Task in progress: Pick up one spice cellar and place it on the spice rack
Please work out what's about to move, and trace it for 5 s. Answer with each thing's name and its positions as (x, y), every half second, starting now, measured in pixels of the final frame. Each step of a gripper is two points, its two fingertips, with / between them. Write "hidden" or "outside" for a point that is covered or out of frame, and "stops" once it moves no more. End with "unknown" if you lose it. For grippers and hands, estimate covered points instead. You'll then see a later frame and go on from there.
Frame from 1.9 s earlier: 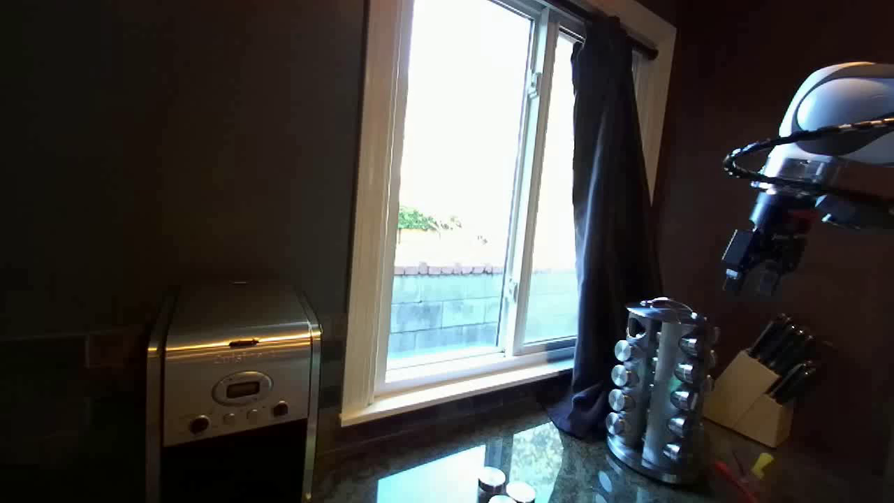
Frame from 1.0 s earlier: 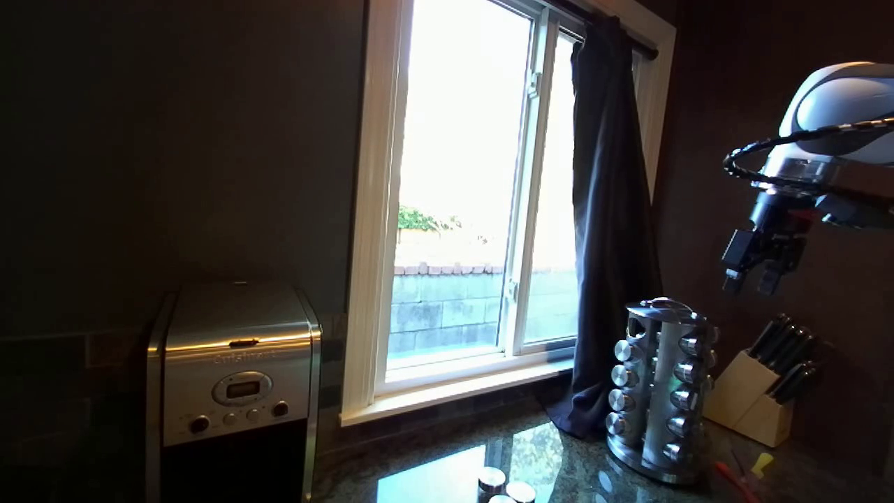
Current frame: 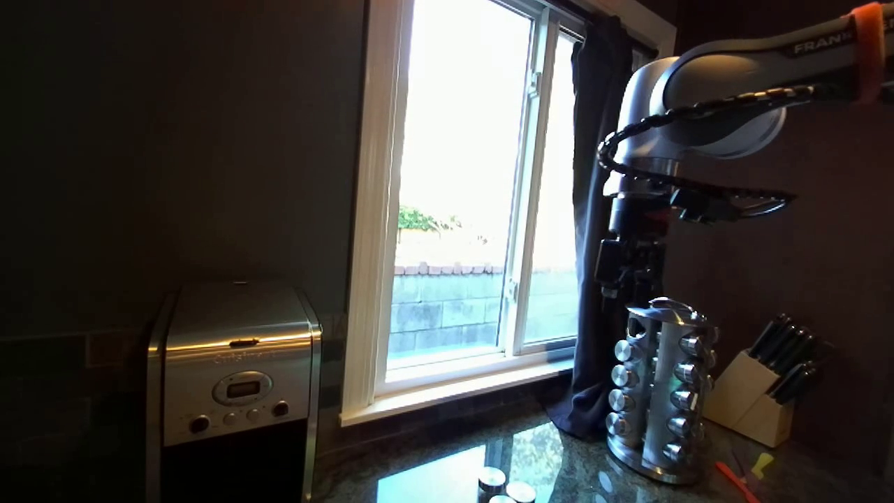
gripper: (640, 308)/(612, 315) (566, 331)/(547, 345) (536, 372)/(516, 388) (533, 376)/(512, 391) (534, 423)/(499, 441) (552, 430)/(517, 461) (546, 423)/(514, 455) (539, 418)/(505, 448) (520, 439)/(485, 466) (510, 456)/(473, 480) (502, 476)/(478, 491)

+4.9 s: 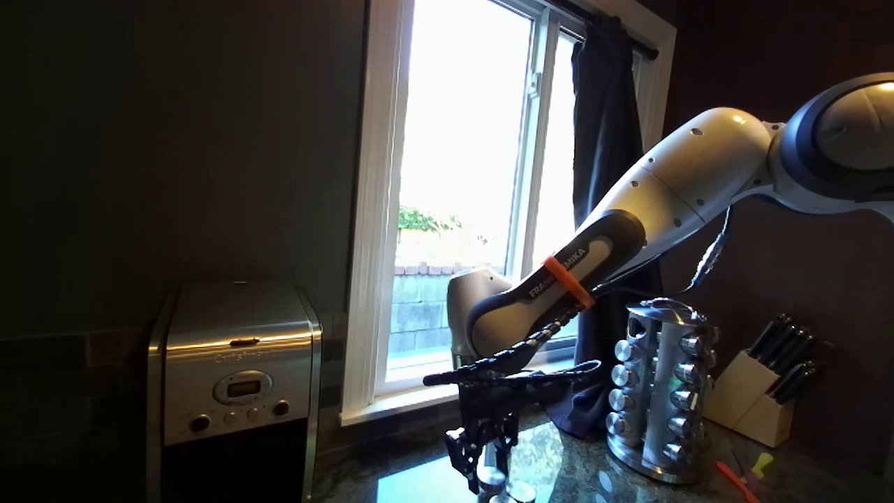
glass spice jar with silver lid: (490, 493) (490, 493) (490, 492) (544, 440) (598, 388) (628, 371) (637, 362) (622, 350) (608, 338) (604, 311) (598, 314)
gripper: (503, 473)/(476, 490) (501, 477)/(477, 492) (508, 485)/outside (536, 446)/(516, 460) (613, 377)/(590, 393) (651, 351)/(633, 372) (649, 349)/(631, 370) (632, 339)/(613, 354) (612, 338)/(594, 346) (609, 302)/(593, 307) (601, 315)/(585, 318)

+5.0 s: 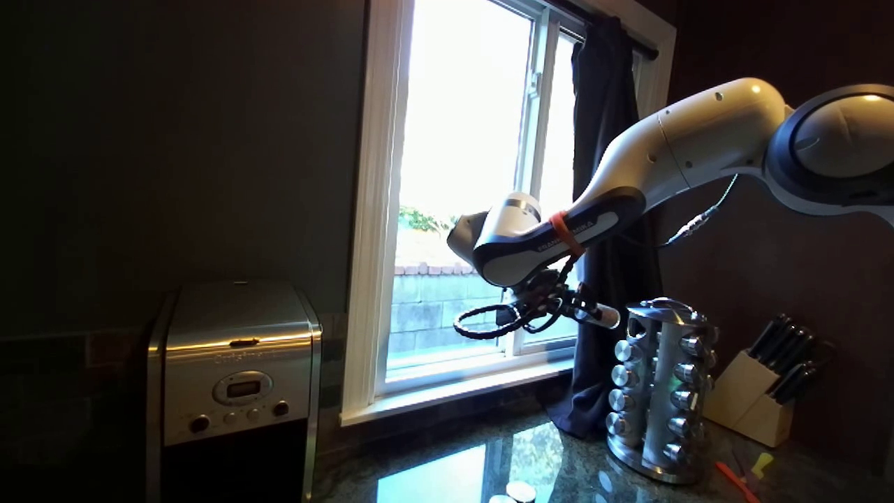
glass spice jar with silver lid: (598, 314) (598, 313) (599, 315) (601, 318) (606, 323) (611, 326) (617, 321) (623, 321) (631, 325) stops
gripper: (601, 315)/(585, 318) (601, 315)/(585, 318) (601, 315)/(585, 318) (604, 319)/(589, 322) (609, 327)/(594, 329) (614, 329)/(599, 330) (620, 324)/(605, 324) (626, 324)/(611, 324) (633, 330)/(617, 330) (641, 331)/(625, 334) (649, 329)/(633, 333)

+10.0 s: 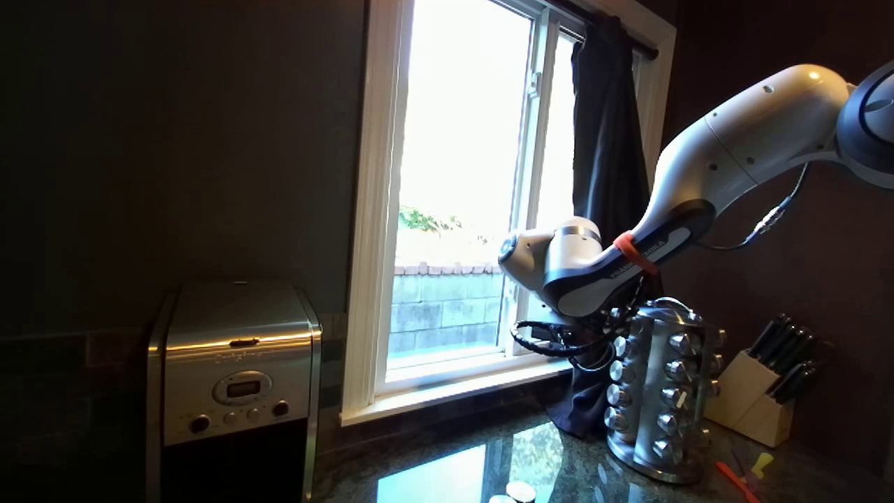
gripper: (627, 333)/(609, 331) (627, 332)/(609, 329) (627, 332)/(609, 329) (634, 333)/(616, 331) (640, 337)/(622, 335) (642, 336)/(624, 334) (649, 337)/(631, 335) (654, 337)/(631, 335) (659, 331)/(621, 331) (643, 330)/(602, 331) (637, 308)/(593, 311)

